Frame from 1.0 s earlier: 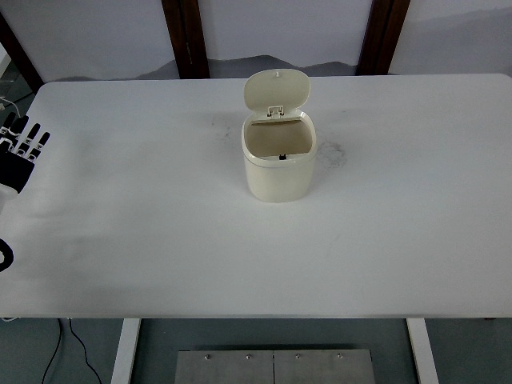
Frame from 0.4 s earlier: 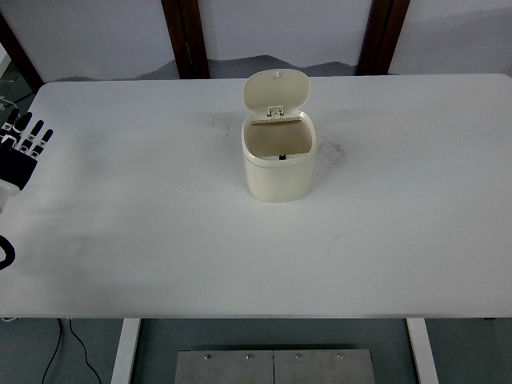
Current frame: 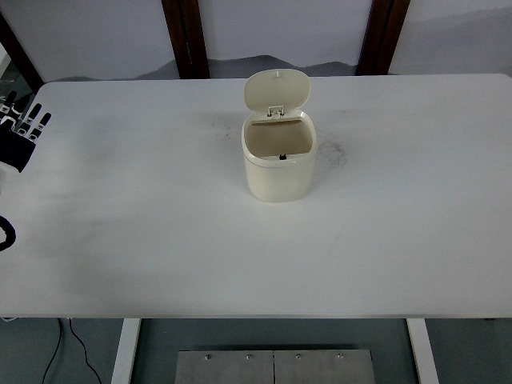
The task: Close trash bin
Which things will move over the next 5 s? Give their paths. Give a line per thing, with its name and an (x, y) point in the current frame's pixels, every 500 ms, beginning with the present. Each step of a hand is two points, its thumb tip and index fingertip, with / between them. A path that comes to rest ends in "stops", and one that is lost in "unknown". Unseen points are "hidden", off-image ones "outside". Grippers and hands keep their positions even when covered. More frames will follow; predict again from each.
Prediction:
cream trash bin lid: (277, 90) (277, 90) (277, 90) (277, 90) (277, 92) (277, 102) (278, 123) (278, 133) stops
black and white robot hand: (28, 97)/(14, 92) (64, 25)/(44, 6) outside (227, 40)/(223, 4) (287, 95)/(304, 26) (297, 129)/(320, 65) (294, 160)/(322, 102) (291, 179)/(322, 124) (289, 183)/(319, 128) (299, 102)/(316, 45) outside

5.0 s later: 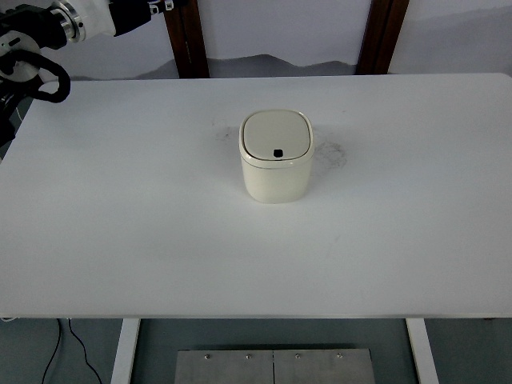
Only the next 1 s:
black and white robot hand: outside (70, 6)/(56, 0) (45, 68)/(33, 58)

